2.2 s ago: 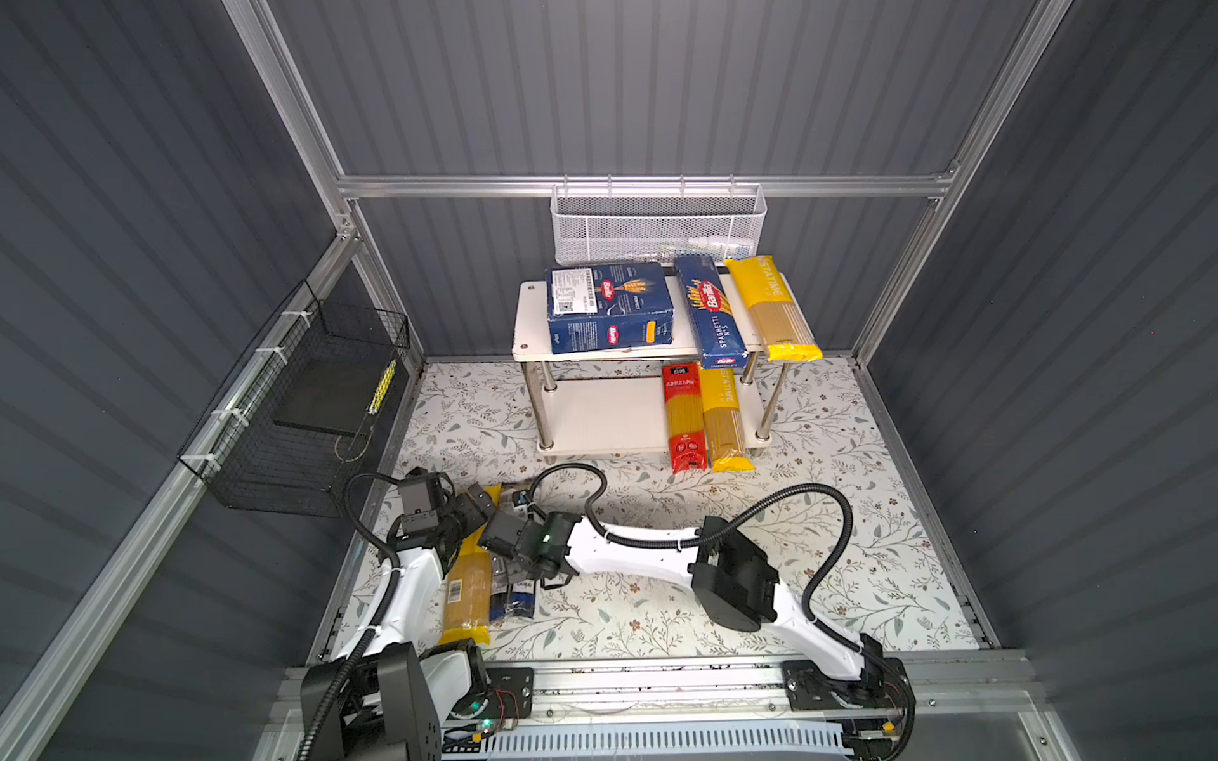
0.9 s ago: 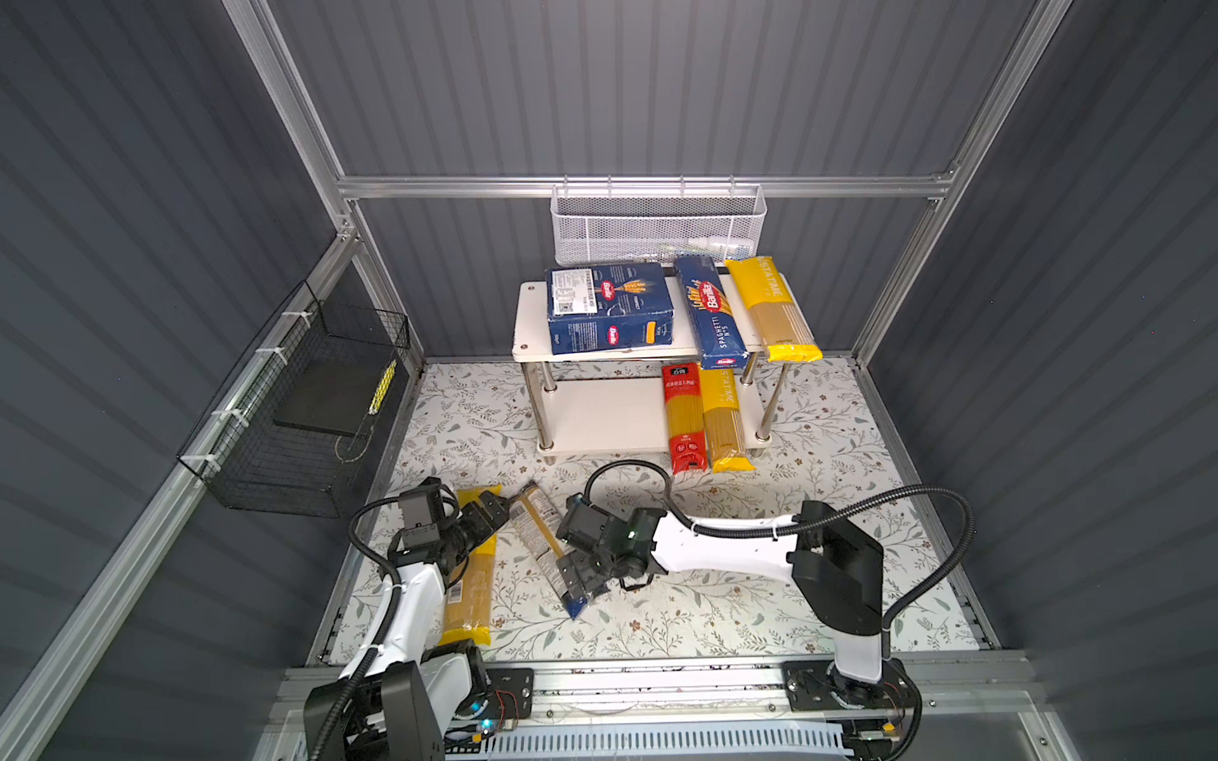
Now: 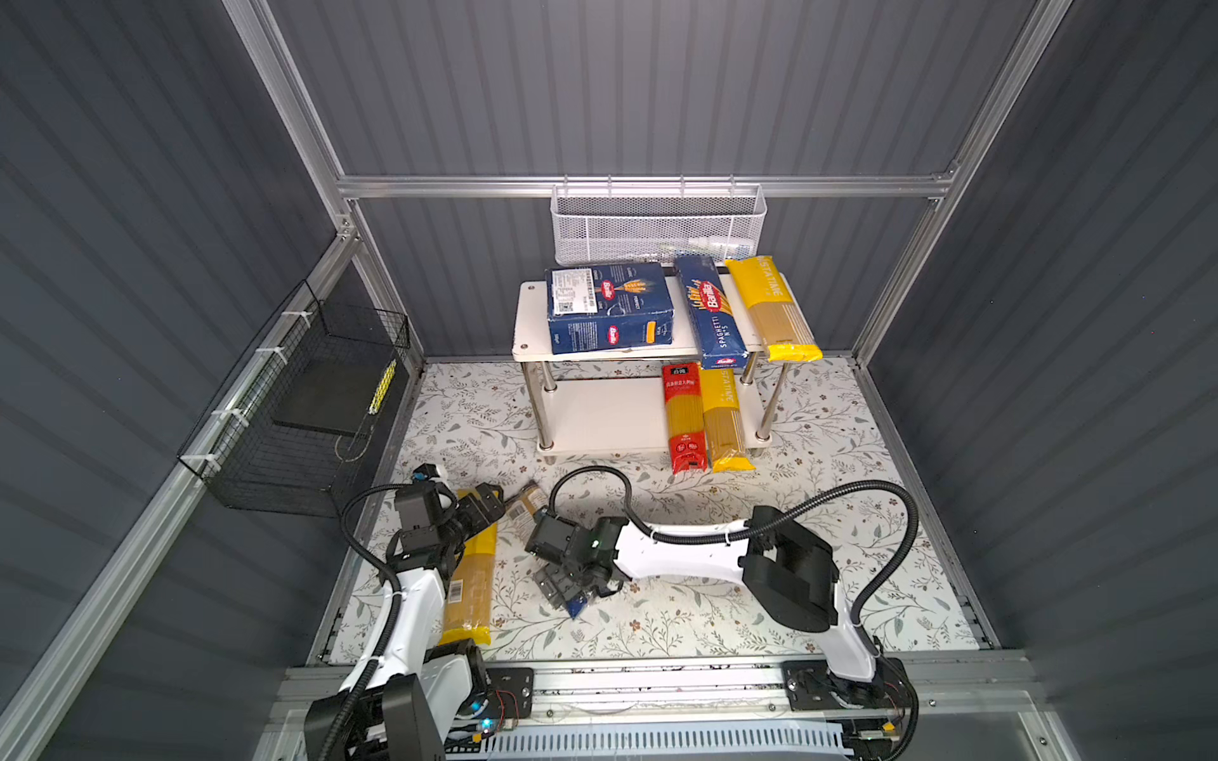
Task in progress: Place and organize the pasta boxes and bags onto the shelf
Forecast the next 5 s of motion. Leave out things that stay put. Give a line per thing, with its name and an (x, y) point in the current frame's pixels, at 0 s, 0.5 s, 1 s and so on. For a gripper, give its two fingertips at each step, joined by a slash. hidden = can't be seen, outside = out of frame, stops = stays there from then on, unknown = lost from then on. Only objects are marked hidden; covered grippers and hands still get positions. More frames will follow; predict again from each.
blue and clear spaghetti bag: (556, 546) (556, 546) (556, 546) (556, 546) (556, 546) (556, 546) (559, 547) (568, 546) (586, 542) (603, 530) (621, 491)
right gripper: (546, 594)/(590, 588) (544, 595)/(596, 588) (546, 594)/(599, 586) (546, 592)/(601, 586) (542, 590)/(601, 588) (552, 586)/(599, 586) (561, 584)/(599, 578) (574, 582)/(609, 572) (591, 577)/(625, 567) (608, 565)/(641, 556) (623, 529)/(656, 522)

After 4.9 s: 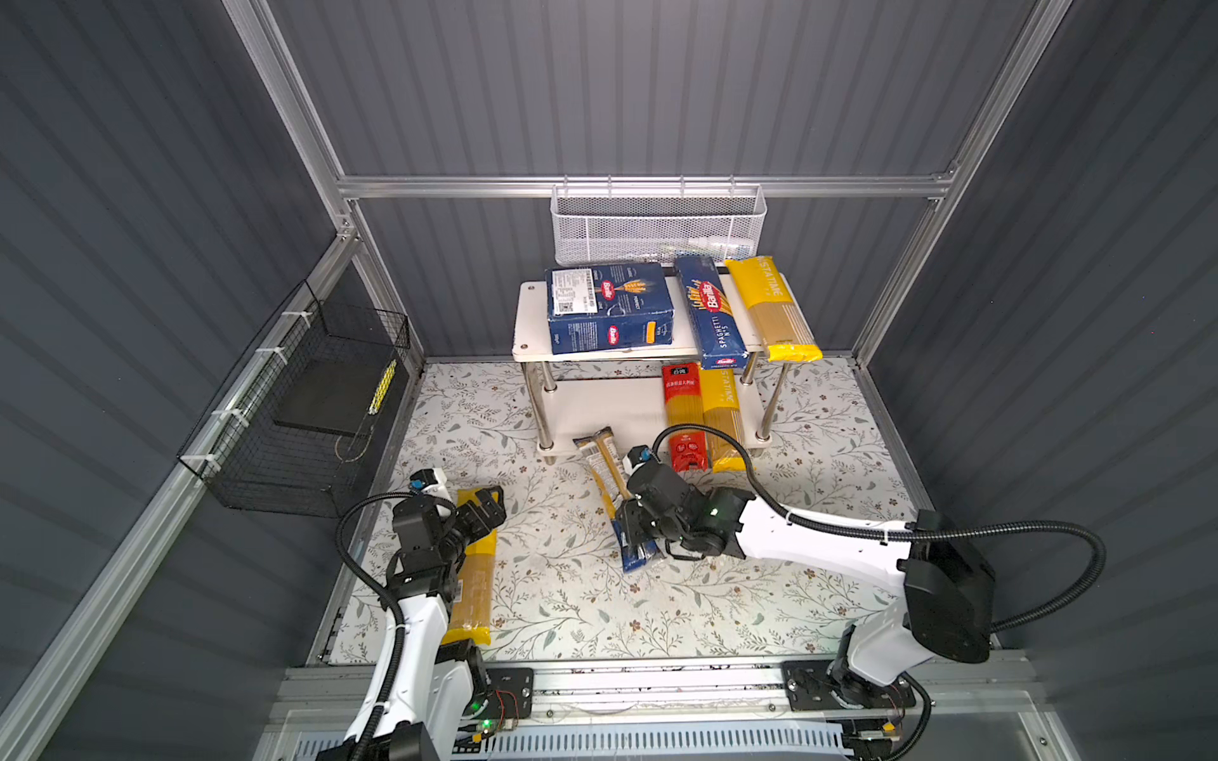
blue and clear spaghetti bag: (619, 498) (631, 461) (634, 434) (641, 421) stops
right gripper: (620, 537)/(655, 529) (631, 499)/(664, 493) (627, 470)/(657, 468) (631, 453)/(661, 452) (634, 443)/(664, 443) (633, 440)/(665, 440) (628, 430)/(674, 434) (626, 444)/(661, 455) (622, 457)/(628, 487) (617, 466)/(622, 498) (609, 466)/(615, 498)

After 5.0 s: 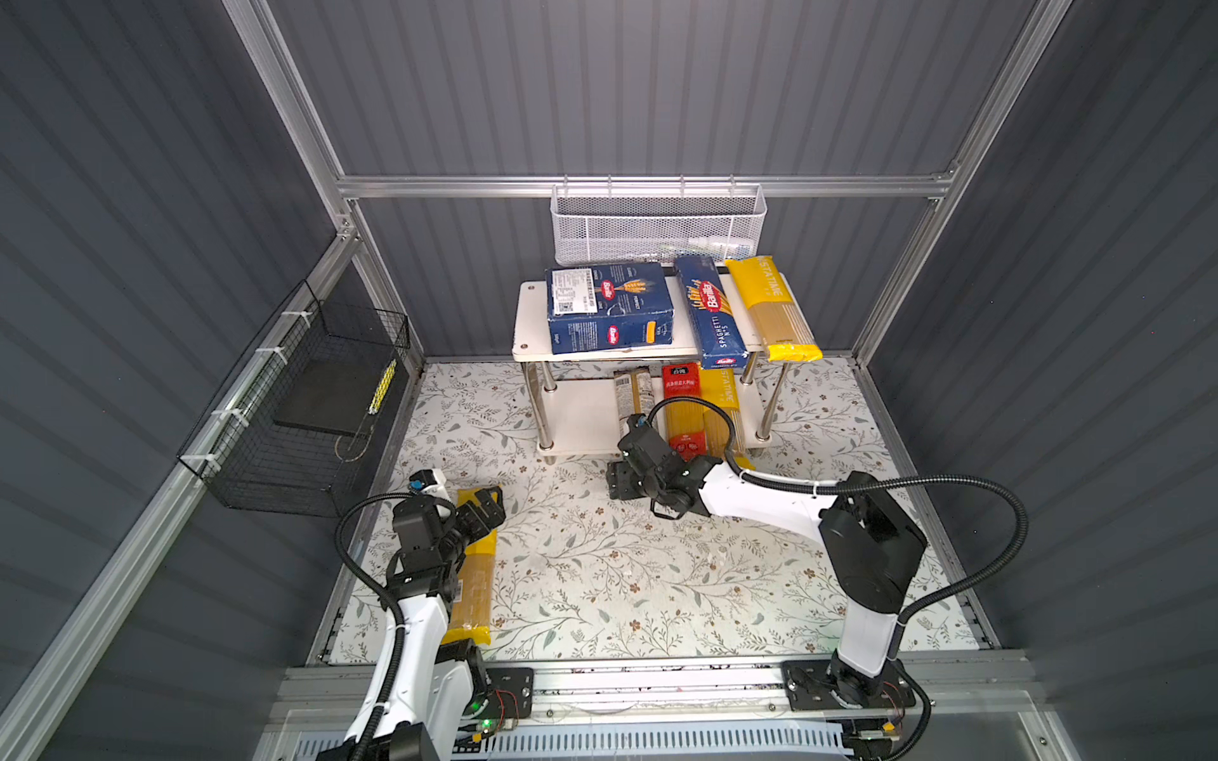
yellow spaghetti bag: (472, 565) (472, 565) (472, 565) (472, 565) (472, 565) (486, 562) (494, 561) (498, 561) (512, 558) (525, 553) (536, 544)
left gripper: (495, 487)/(506, 514) (492, 488)/(504, 515) (468, 479)/(487, 506) (468, 497)/(487, 521) (470, 510)/(491, 531) (480, 513)/(501, 535) (483, 509)/(504, 531) (486, 506)/(507, 527) (496, 517)/(517, 535) (511, 518)/(532, 535) (531, 508)/(550, 529)
right gripper: (609, 466)/(615, 498) (595, 499)/(606, 531) (577, 542)/(596, 575) (552, 559)/(569, 590) (523, 556)/(542, 582) (515, 558)/(534, 582) (520, 565)/(537, 590) (514, 567)/(530, 594) (510, 565)/(529, 591) (519, 560)/(538, 584) (532, 556)/(551, 579)

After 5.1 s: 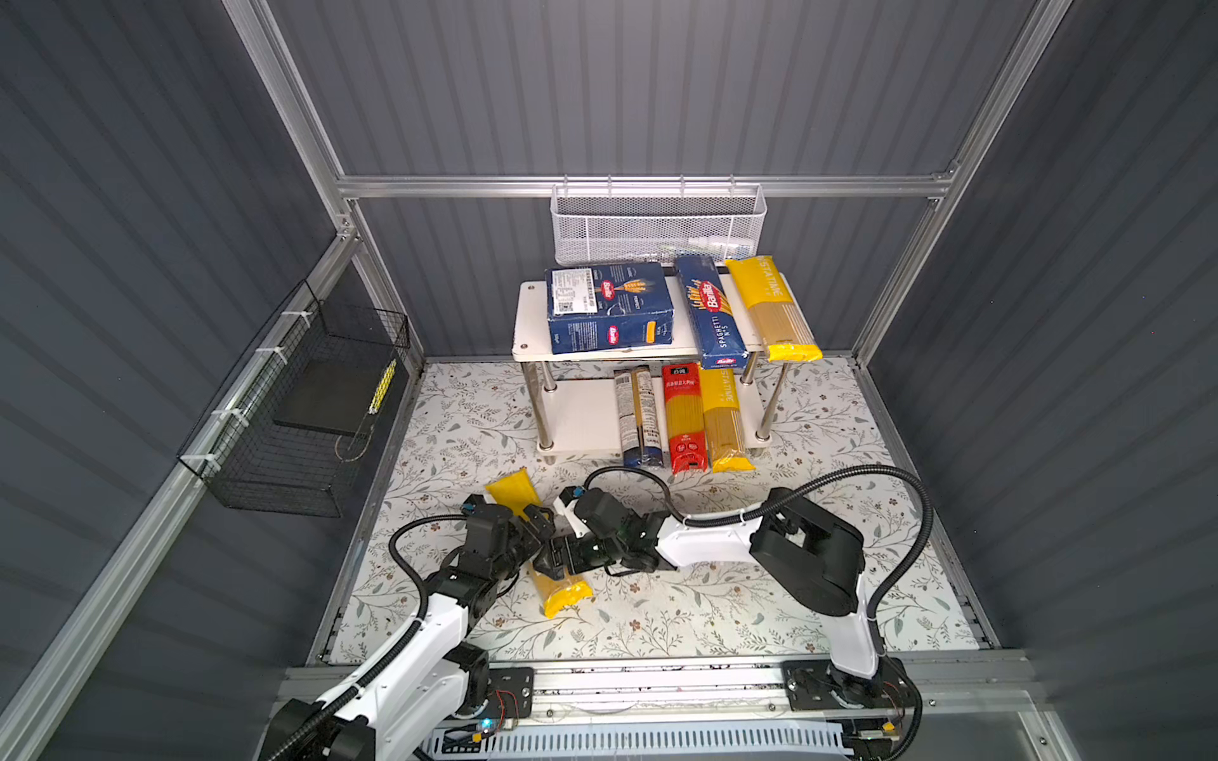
left gripper: (535, 506)/(554, 527) (539, 502)/(558, 525) (537, 497)/(554, 519) (516, 487)/(533, 514) (502, 478)/(519, 506) stops
right gripper: (535, 556)/(554, 578) (539, 554)/(558, 575) (539, 546)/(556, 565) (552, 523)/(567, 554) (537, 557)/(572, 565) (527, 582)/(575, 573) (527, 587)/(575, 573) (526, 588)/(576, 574) (526, 583)/(574, 571) (535, 579)/(572, 568) (547, 577)/(578, 566)

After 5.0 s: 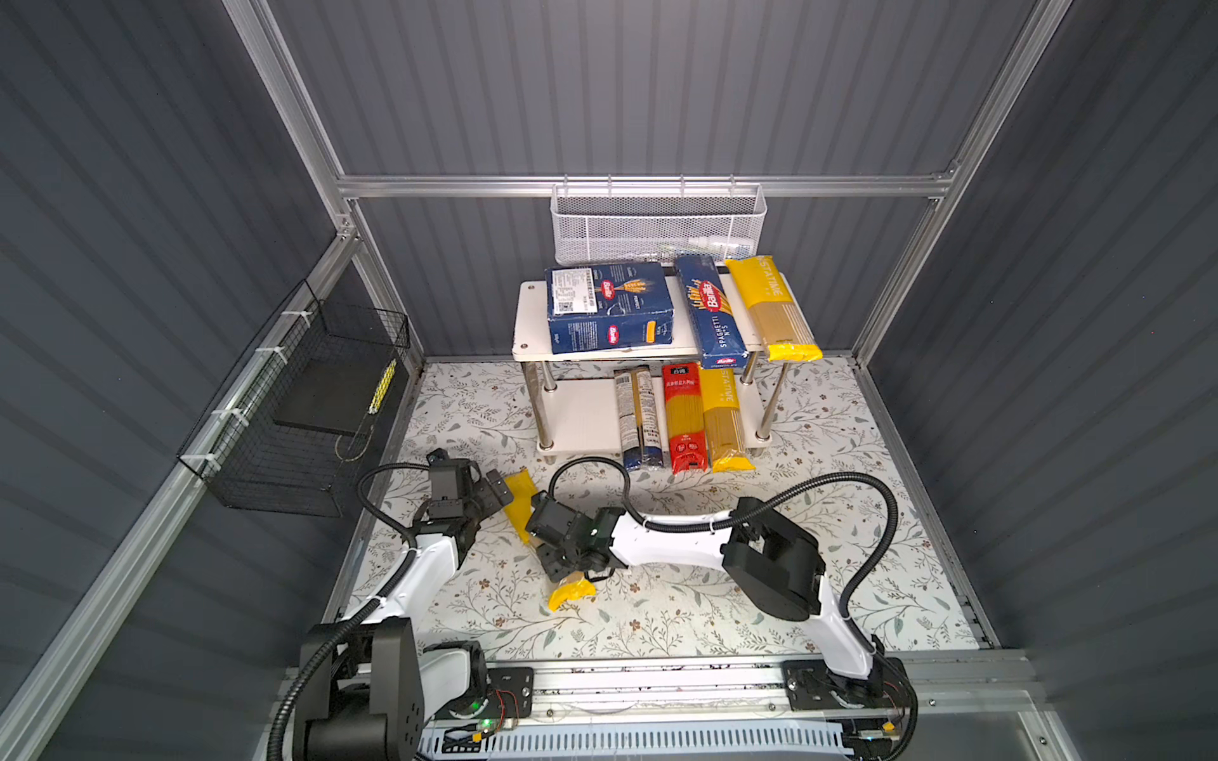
yellow spaghetti bag: (542, 540) (557, 546) (577, 549) (591, 543) (594, 518) (594, 486) (595, 456) (577, 426) (580, 410) stops
right gripper: (546, 576)/(577, 565) (563, 584)/(593, 573) (584, 587)/(614, 577) (597, 584)/(629, 576) (596, 561)/(629, 555) (592, 533)/(624, 528) (589, 504)/(619, 500) (567, 475)/(599, 473) (567, 454)/(598, 454) (568, 448)/(599, 449) (570, 443)/(604, 448)

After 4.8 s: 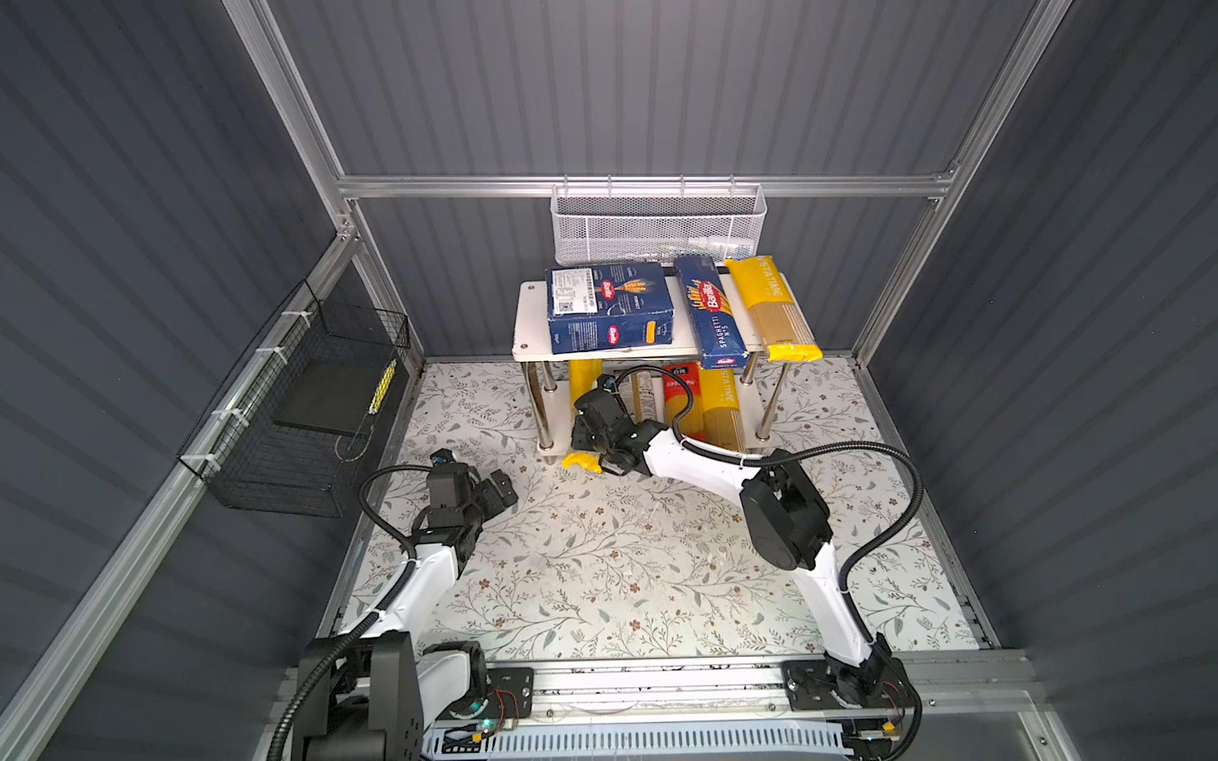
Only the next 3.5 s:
right gripper: (571, 447)/(601, 449) (567, 436)/(609, 445) (562, 452)/(593, 468) (557, 467)/(577, 491) (552, 483)/(561, 514) (546, 470)/(556, 500) (629, 480)/(635, 514) (749, 468)/(752, 500)

